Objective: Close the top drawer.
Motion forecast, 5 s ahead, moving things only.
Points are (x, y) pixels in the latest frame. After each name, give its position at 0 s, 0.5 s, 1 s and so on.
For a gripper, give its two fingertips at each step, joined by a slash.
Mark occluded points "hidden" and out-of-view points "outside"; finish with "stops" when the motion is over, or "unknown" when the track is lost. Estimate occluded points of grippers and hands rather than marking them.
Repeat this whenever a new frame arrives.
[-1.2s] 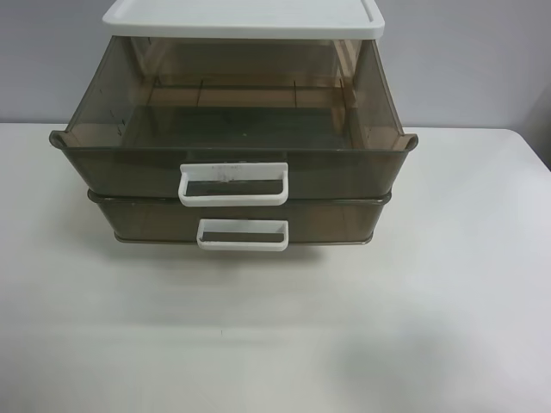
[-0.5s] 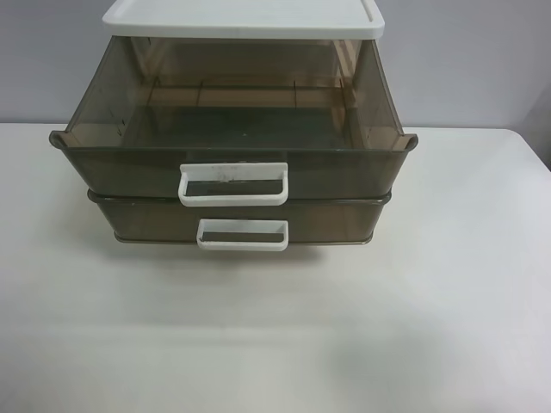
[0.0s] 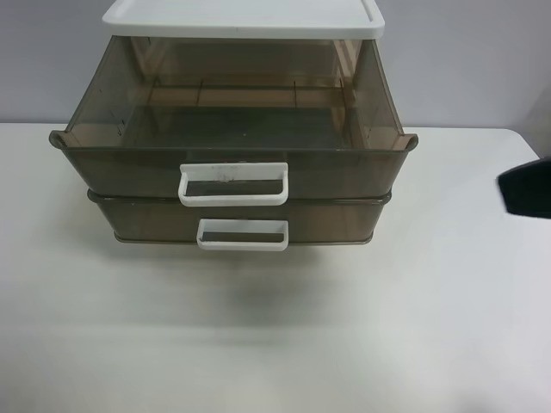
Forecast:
smoky translucent drawer with white handle: (236, 122) (236, 122) (236, 122) (238, 117) (242, 100) (245, 81) (245, 68) (244, 62) stops
black robot gripper: (502, 194)/(549, 119) (337, 343)/(276, 288) (207, 398)/(196, 371) (182, 347)/(193, 329) (202, 279)/(212, 266) (218, 215)/(226, 204) (207, 171)/(216, 162) (202, 148)/(211, 140) (271, 109)/(258, 111) outside outside

